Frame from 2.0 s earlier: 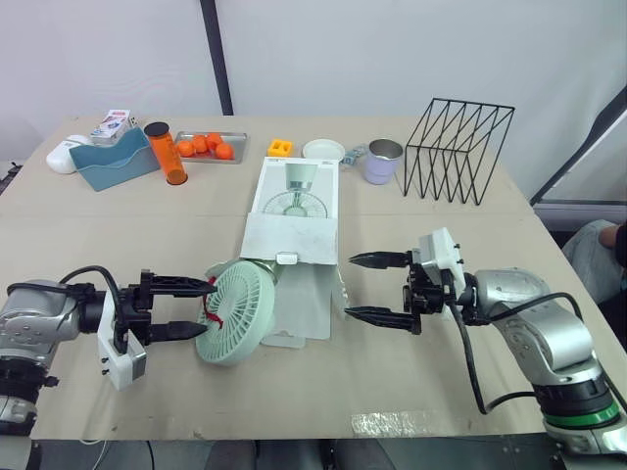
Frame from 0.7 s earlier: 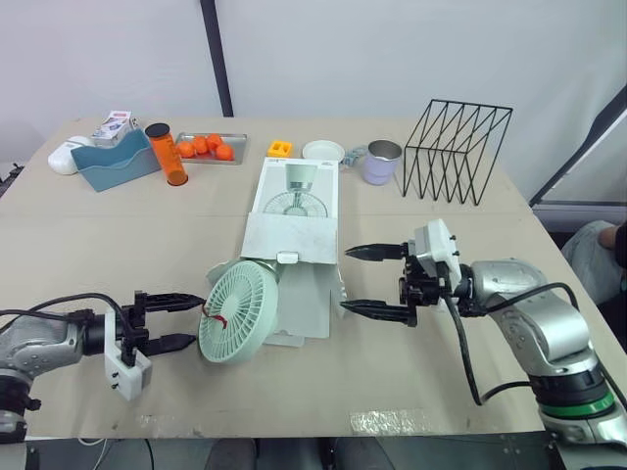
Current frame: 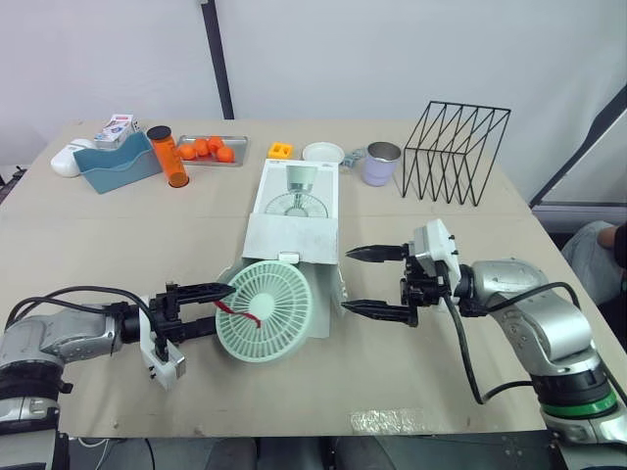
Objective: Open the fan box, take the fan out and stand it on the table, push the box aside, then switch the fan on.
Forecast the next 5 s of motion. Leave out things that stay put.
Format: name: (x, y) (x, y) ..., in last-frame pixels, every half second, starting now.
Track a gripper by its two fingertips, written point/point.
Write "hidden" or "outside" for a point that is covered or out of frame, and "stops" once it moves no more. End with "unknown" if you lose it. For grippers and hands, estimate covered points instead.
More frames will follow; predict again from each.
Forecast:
mint green desk fan: (269, 297) (308, 302) (308, 302) (308, 302) (308, 302) (304, 294) (299, 281) (284, 268) (240, 246) (181, 219) (136, 194)
left gripper: (236, 289)/(232, 323) (251, 297)/(246, 327) (269, 287)/(262, 317) (290, 298)/(278, 324) (310, 309)/(294, 331) (305, 306)/(289, 324) (300, 269)/(290, 299) (280, 234)/(283, 266) (224, 209)/(239, 231) (150, 184)/(174, 197) (94, 163)/(126, 167)
right gripper: (346, 254)/(340, 305) (346, 253)/(341, 303) (347, 253)/(342, 303) (347, 255)/(341, 304) (347, 257)/(339, 305) (348, 258)/(339, 305) (356, 248)/(346, 293) (359, 242)/(350, 287) (348, 241)/(342, 288) (334, 237)/(330, 287) (323, 235)/(321, 286)

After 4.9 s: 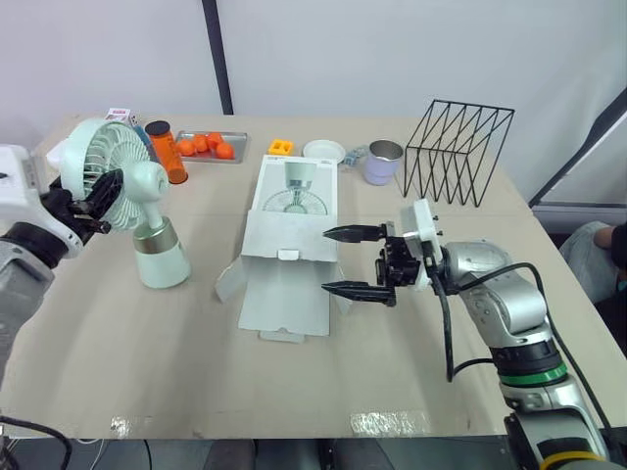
mint green desk fan: (133, 198) (143, 182) (139, 182) (138, 184) (137, 188) (137, 190) (137, 190) (137, 190) (137, 190) (138, 190) (142, 189)
white cardboard fan box: (291, 237) (291, 237) (291, 237) (291, 237) (291, 237) (291, 237) (291, 237) (291, 237) (291, 239) (293, 246) (327, 258)
left gripper: (90, 164)/(122, 169) (103, 160)/(141, 162) (89, 168)/(148, 171) (88, 172)/(152, 177) (94, 194)/(157, 196) (103, 212)/(162, 214) (146, 250)/(190, 268) (194, 279)/(224, 312) (246, 279)/(269, 321) (257, 284)/(279, 328) (266, 282)/(289, 327)
right gripper: (322, 234)/(320, 286) (325, 237)/(321, 287) (326, 235)/(320, 284) (326, 236)/(321, 286) (327, 237)/(322, 287) (329, 240)/(324, 289) (339, 244)/(324, 286) (348, 247)/(322, 281) (349, 251)/(322, 269) (348, 259)/(344, 261) (392, 267)/(388, 269)

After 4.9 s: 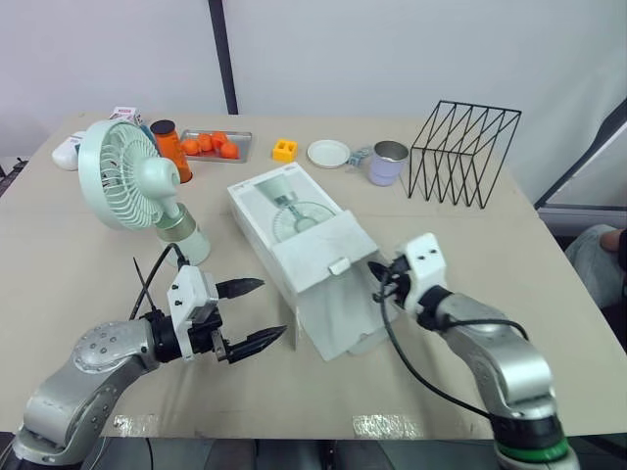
white cardboard fan box: (307, 253) (407, 282) (468, 284) (486, 288) (476, 276) (465, 266) stops
left gripper: (265, 282)/(288, 326) (274, 284)/(294, 329) (282, 287)/(300, 336) (295, 301)/(309, 355) (307, 306)/(317, 366) (313, 308)/(321, 371) (306, 299)/(317, 358) (276, 276)/(296, 320) (191, 245)/(232, 258) (147, 236)/(194, 242) (103, 227)/(156, 225)
right gripper: (370, 261)/(366, 263) (481, 287)/(474, 290) (529, 304)/(522, 305) (549, 307)/(542, 309) (530, 295)/(523, 297) (516, 284)/(485, 291) (517, 268)/(466, 290) (416, 237)/(390, 283) (322, 242)/(307, 290) (316, 232)/(300, 278) (310, 222)/(293, 267)

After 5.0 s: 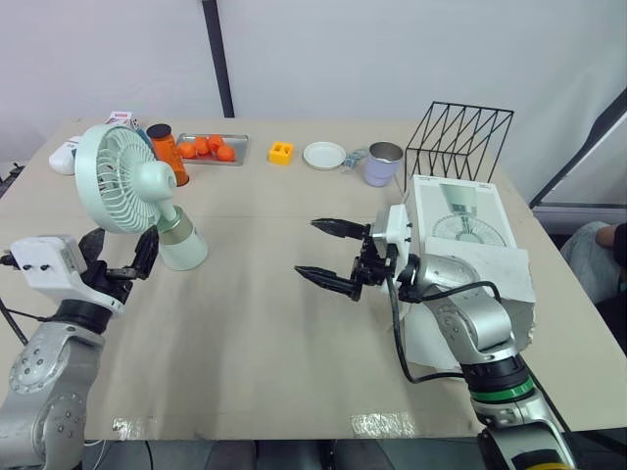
mint green desk fan: (139, 193) (139, 192) (139, 191) (151, 193) (213, 204) (275, 216) (281, 216) (281, 215) (281, 215) (279, 215) (273, 234)
left gripper: (103, 227)/(156, 225) (102, 216)/(149, 215) (101, 204)/(142, 205) (114, 196)/(149, 199) (178, 202)/(210, 211) (243, 207)/(271, 223) (249, 206)/(278, 224) (250, 206)/(280, 223) (249, 205)/(279, 222) (246, 208)/(284, 235) (247, 237)/(280, 267)
right gripper: (310, 222)/(293, 267) (311, 224)/(294, 269) (312, 226)/(295, 271) (313, 227)/(295, 271) (316, 228)/(293, 268) (318, 229)/(290, 264) (309, 230)/(288, 250) (304, 230)/(287, 245) (300, 231)/(286, 243) (296, 233)/(285, 243) (290, 249)/(281, 261)

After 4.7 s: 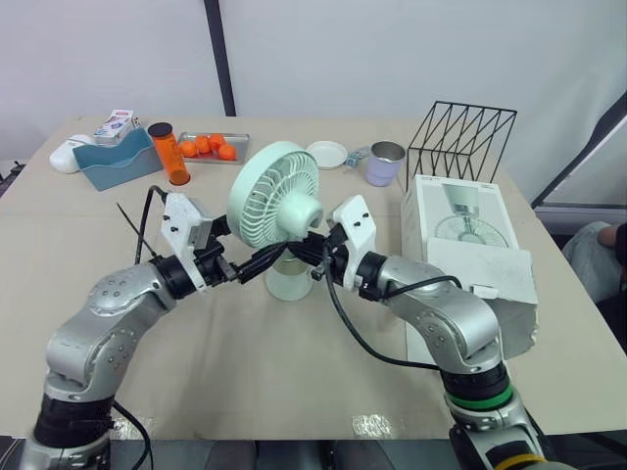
mint green desk fan: (278, 215) (269, 247) (259, 278) (255, 291) (256, 292) (257, 291) (258, 291) (258, 291) (262, 261) (267, 225) (266, 219)
left gripper: (245, 210)/(288, 245) (249, 255)/(274, 282) (253, 301)/(260, 320) (257, 324)/(257, 328) (260, 323)/(260, 327) (263, 324)/(263, 328) (264, 326)/(264, 330) (265, 326)/(265, 330) (253, 309)/(254, 313) (239, 287)/(241, 291) (230, 272)/(232, 276)
right gripper: (296, 234)/(285, 244) (286, 258)/(279, 272) (277, 283)/(272, 301) (273, 291)/(269, 311) (273, 292)/(269, 312) (275, 292)/(271, 312) (275, 292)/(272, 311) (275, 292)/(272, 311) (278, 265)/(275, 283) (281, 232)/(279, 248) (279, 226)/(276, 241)

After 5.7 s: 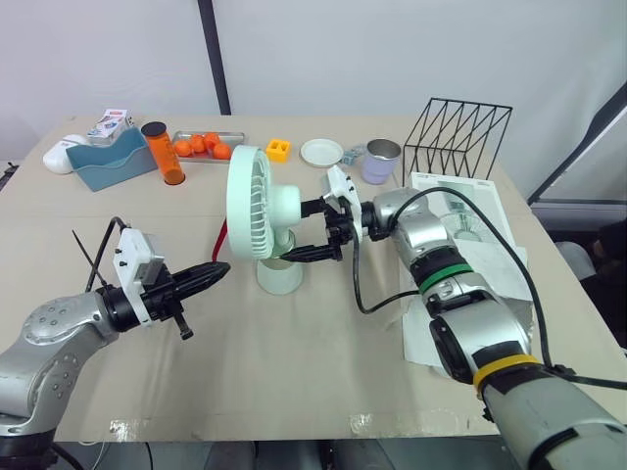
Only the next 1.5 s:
left gripper: (229, 263)/(231, 267) (224, 270)/(235, 282) (219, 276)/(239, 297) (215, 283)/(243, 312)
right gripper: (275, 213)/(277, 258) (297, 236)/(290, 278) (318, 259)/(303, 298) (340, 282)/(315, 318)

